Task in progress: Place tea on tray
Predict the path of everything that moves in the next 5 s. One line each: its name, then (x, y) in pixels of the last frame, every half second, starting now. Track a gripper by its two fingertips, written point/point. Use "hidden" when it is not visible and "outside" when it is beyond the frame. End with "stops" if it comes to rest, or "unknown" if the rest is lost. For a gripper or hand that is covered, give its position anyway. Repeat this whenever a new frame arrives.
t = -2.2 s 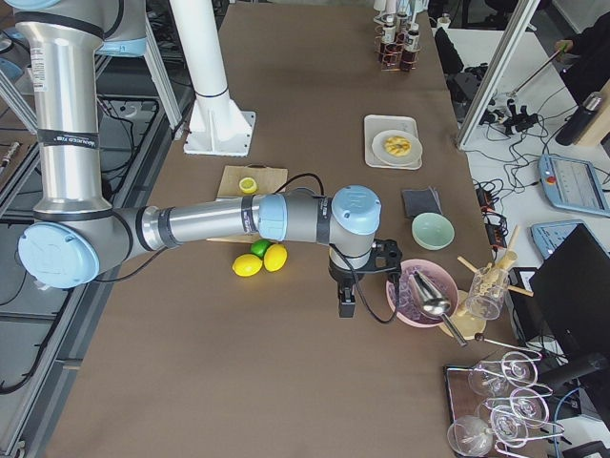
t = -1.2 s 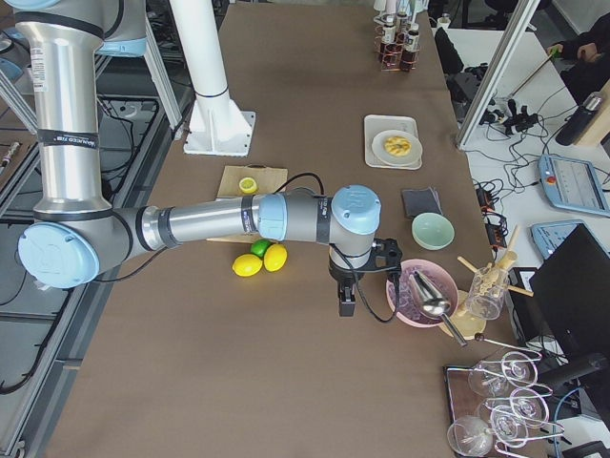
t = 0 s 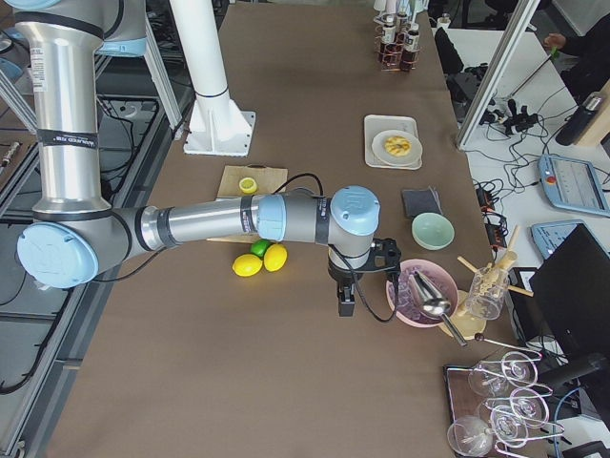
robot's left gripper: outside outside outside outside outside outside outside/(371, 4) (380, 8)/(379, 17) (381, 12)/(381, 20) (382, 17)/(383, 25) (384, 20)/(384, 26)

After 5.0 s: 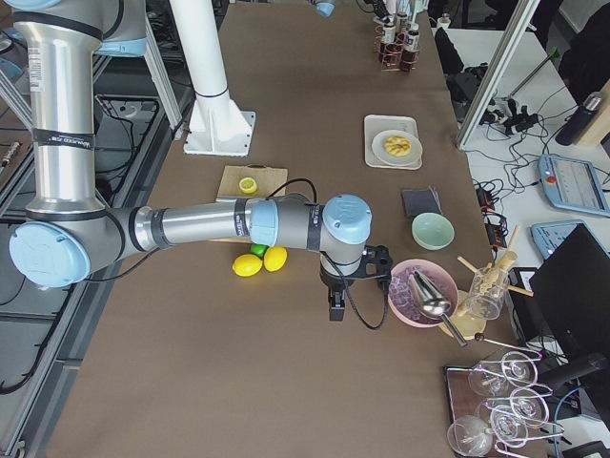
dark tea bottle with white cap: (387, 41) (387, 41) (387, 40) (389, 31) (390, 18) (384, 24) (371, 58) (359, 81) (349, 95) (342, 104) (336, 109)
robot's left gripper: (384, 20)/(384, 26) (385, 21)/(385, 27) (387, 23)/(387, 26) (391, 11)/(391, 14) outside outside (373, 40)/(375, 43) (360, 59)/(360, 62) (347, 75)/(347, 78) (341, 83)/(341, 87) (334, 89)/(333, 93)
robot's right gripper: (333, 280)/(334, 315) (333, 281)/(333, 315) (333, 280)/(334, 314) (335, 280)/(336, 314) (334, 282)/(335, 316) (330, 284)/(329, 319) (328, 286)/(328, 320) stops

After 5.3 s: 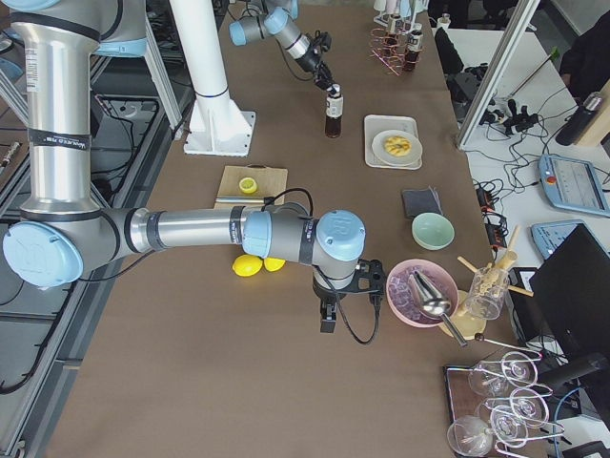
robot's left gripper: (333, 90)/(332, 95) (331, 92)/(330, 96) (330, 93)/(329, 97) (329, 94)/(328, 99) (328, 96)/(327, 100) (327, 91)/(325, 102) (327, 86)/(323, 97) (340, 69)/(337, 78) (364, 42)/(361, 50) (374, 28)/(370, 37) (365, 14)/(362, 20)
robot's right gripper: (327, 289)/(326, 325) (327, 289)/(326, 324) (328, 289)/(327, 324) (330, 288)/(328, 323) (331, 287)/(330, 323) (331, 287)/(331, 322) (333, 285)/(333, 321) (336, 283)/(336, 318) (343, 277)/(343, 312) (353, 267)/(356, 300) (357, 258)/(359, 291)

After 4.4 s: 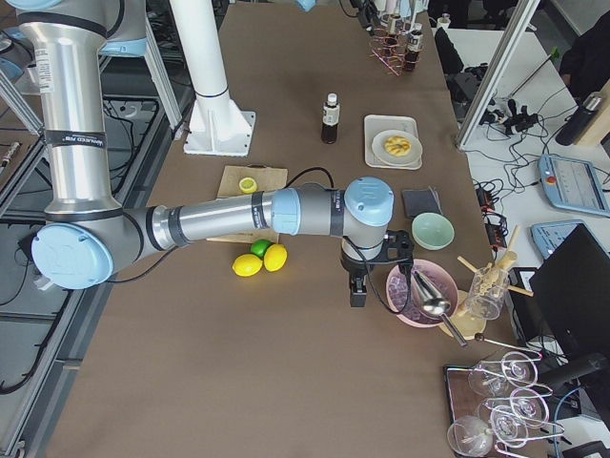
robot's left gripper: (375, 28)/(370, 38) (366, 16)/(363, 22) outside/(353, 7) outside outside stops
robot's right gripper: (353, 268)/(355, 302) (356, 259)/(359, 292) (364, 222)/(369, 251) (364, 149)/(367, 172) (345, 125)/(348, 145) (335, 96)/(337, 113) (330, 90)/(332, 105) (331, 90)/(333, 105) (329, 91)/(331, 106) (329, 94)/(330, 106) (328, 98)/(329, 105)

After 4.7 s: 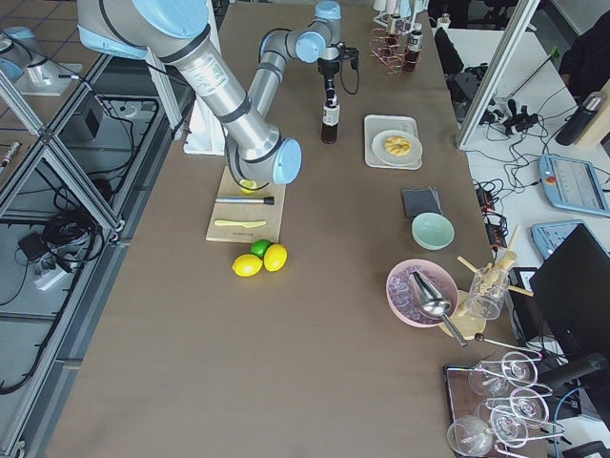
dark tea bottle with white cap: (330, 118) (332, 117) (334, 117) (346, 109) (369, 100) (386, 96) (394, 99) (396, 103) stops
robot's right gripper: (328, 96)/(329, 105) (329, 99)/(329, 105) (331, 97)/(332, 102) (342, 88)/(343, 93) (370, 73)/(371, 77) (391, 76)/(392, 81) (399, 82)/(400, 87) (397, 82)/(399, 87) (396, 84)/(397, 88) (395, 81)/(398, 90) (393, 67)/(396, 80)

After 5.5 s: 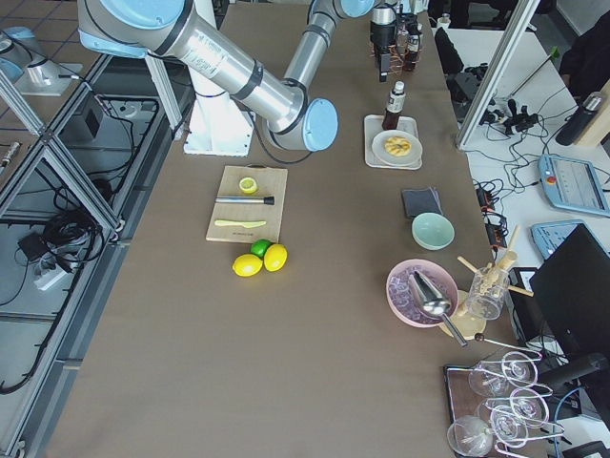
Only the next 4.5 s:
robot's right gripper: (377, 70)/(382, 83) (378, 123)/(389, 136) (376, 191)/(393, 208) (359, 247)/(373, 274) (350, 283)/(358, 316) (349, 302)/(356, 337) stops

